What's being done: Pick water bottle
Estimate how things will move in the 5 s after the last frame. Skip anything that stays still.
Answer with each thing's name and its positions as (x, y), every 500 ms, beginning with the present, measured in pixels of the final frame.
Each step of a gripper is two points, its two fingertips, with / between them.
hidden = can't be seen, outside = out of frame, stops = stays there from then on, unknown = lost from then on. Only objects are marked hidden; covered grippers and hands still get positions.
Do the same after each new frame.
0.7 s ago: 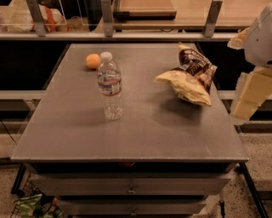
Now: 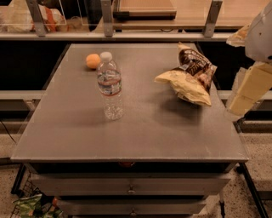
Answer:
robot gripper: (230, 117)/(227, 42) (209, 106)/(215, 37) (180, 97)/(193, 37) (151, 90)/(171, 37) (136, 85)/(161, 34) (124, 83)/(152, 32) (113, 85)/(141, 36) (106, 88)/(134, 40) (102, 92)/(129, 45) (96, 93)/(120, 50) (93, 85)/(111, 54)

